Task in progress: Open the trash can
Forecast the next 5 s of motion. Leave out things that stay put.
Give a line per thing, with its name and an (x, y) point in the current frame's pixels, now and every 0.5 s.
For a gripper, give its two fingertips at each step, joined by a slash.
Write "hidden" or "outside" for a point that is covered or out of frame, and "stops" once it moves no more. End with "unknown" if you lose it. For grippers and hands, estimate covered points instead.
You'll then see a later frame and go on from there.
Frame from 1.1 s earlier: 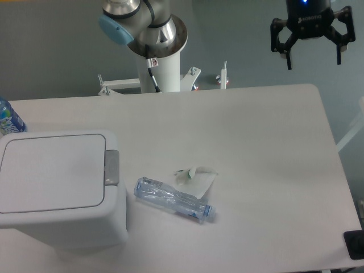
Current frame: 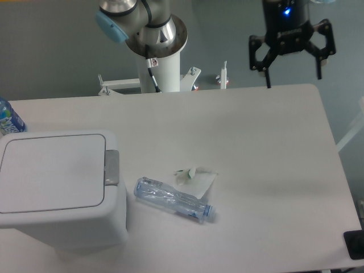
white trash can lid: (52, 173) (52, 173) (52, 173) (52, 173) (52, 173) (52, 173) (52, 173) (52, 173) (52, 173) (52, 173) (32, 166)
gripper: (317, 78)/(271, 87) (283, 99)/(236, 108) (224, 145)/(179, 155) (180, 160)/(139, 164) (177, 163)/(136, 167) (173, 163)/(133, 168) (162, 166)/(121, 169) (162, 168)/(121, 172) (161, 168)/(121, 172) (159, 169)/(119, 172) (158, 169)/(118, 172)

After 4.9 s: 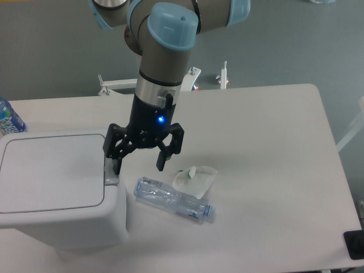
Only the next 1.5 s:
white trash can lid: (52, 173) (3, 156) (1, 159) (1, 159)
gripper: (158, 169)/(118, 172) (157, 169)/(117, 172) (158, 167)/(117, 170) (186, 162)/(142, 166)

